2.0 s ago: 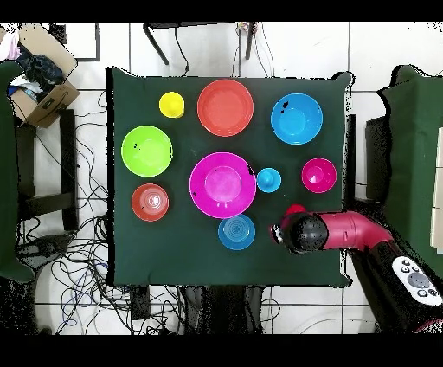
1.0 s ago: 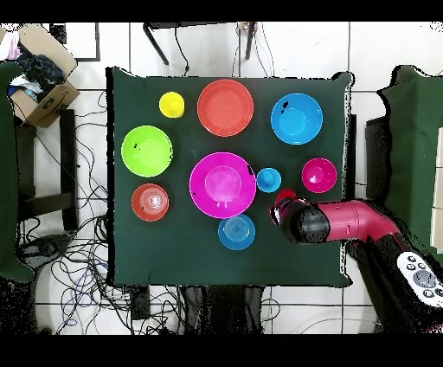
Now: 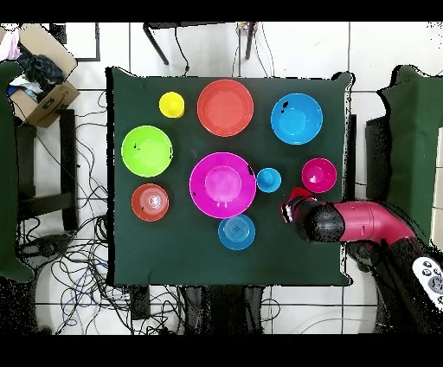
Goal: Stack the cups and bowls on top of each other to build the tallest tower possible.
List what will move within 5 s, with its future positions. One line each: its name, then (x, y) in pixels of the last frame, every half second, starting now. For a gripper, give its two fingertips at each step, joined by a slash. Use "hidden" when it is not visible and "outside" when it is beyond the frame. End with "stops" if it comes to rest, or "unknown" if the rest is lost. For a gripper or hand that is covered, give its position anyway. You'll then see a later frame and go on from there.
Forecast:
red cup: (298, 201) (300, 207) (296, 221) (298, 227) (305, 233) (309, 235) hidden hidden (307, 235) (305, 234) (304, 233)
gripper: (288, 205)/(301, 201) (288, 213)/(300, 210) (281, 235)/(293, 232) (268, 244)/(280, 240) (262, 236)/(273, 232) (267, 231)/(279, 227) (262, 219)/(275, 214) (241, 208)/(254, 205) (256, 191)/(270, 190) (271, 181)/(285, 181) (279, 180)/(293, 181)

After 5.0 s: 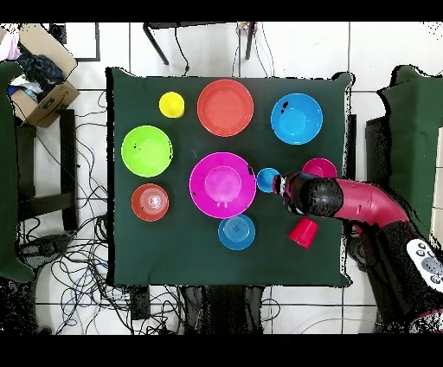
gripper: (280, 179)/(293, 180) (283, 174)/(297, 175) (288, 171)/(301, 171) (287, 171)/(300, 172) (288, 166)/(302, 166) (289, 163)/(303, 163) (285, 166)/(299, 166) (278, 173)/(292, 172) (277, 171)/(290, 170) (275, 169)/(288, 168) (256, 166)/(269, 165)

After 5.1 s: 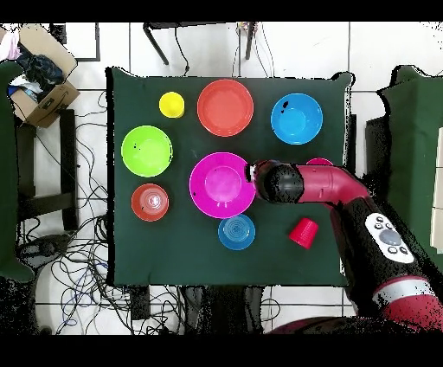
gripper: (253, 166)/(266, 165) (251, 165)/(264, 163) (254, 167)/(267, 166) (257, 162)/(271, 161) (269, 160)/(284, 159) (273, 164)/(287, 165) (268, 169)/(282, 169) (267, 170)/(281, 170) (270, 173)/(284, 173) (272, 175)/(286, 175) (271, 176)/(284, 177)

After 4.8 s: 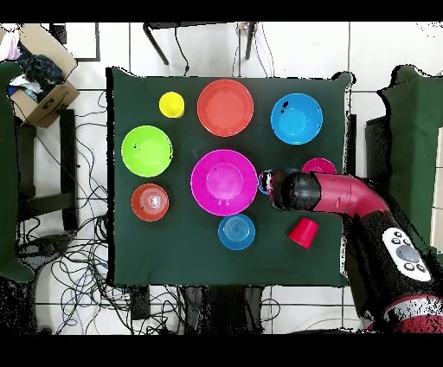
small blue cup: (270, 182) (270, 183) (270, 184) (269, 184) (267, 188) (264, 184) (266, 178) (270, 174) (271, 174) (255, 182) (231, 177)
gripper: (270, 177)/(283, 177) (274, 176)/(287, 176) (273, 184)/(286, 184) (268, 187)/(281, 186) (269, 186)/(280, 186) (275, 182)/(278, 182) (277, 177)/(277, 177) (283, 175)/(283, 175) (287, 174)/(287, 174) (274, 185)/(274, 185) (248, 178)/(248, 178)

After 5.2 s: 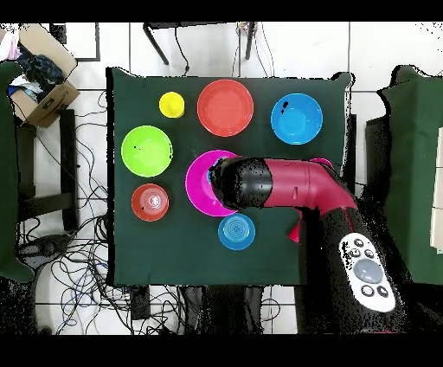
small blue cup: (221, 174) (213, 171) (217, 177) (222, 182) (220, 185) (225, 170) (224, 171) (226, 176) stops
gripper: (236, 172)/(236, 172) (229, 172)/(229, 172) (234, 181)/(234, 181) (236, 185)/(236, 185) (232, 185)/(233, 185) (225, 186)/(239, 185) (228, 179)/(242, 179) (234, 175)/(248, 175) (257, 183)/(272, 184) (273, 185)/(288, 188) (278, 166)/(292, 169)

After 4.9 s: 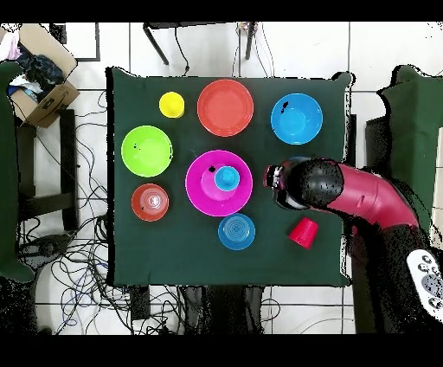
gripper: (277, 174)/(291, 177) (278, 155)/(293, 157) (272, 129)/(287, 129) (259, 109)/(274, 104) (262, 107)/(275, 99) (275, 103)/(287, 95) (282, 100)/(295, 92) (284, 105)/(296, 98) (285, 110)/(297, 103) (281, 117)/(292, 110) (279, 119)/(290, 112)

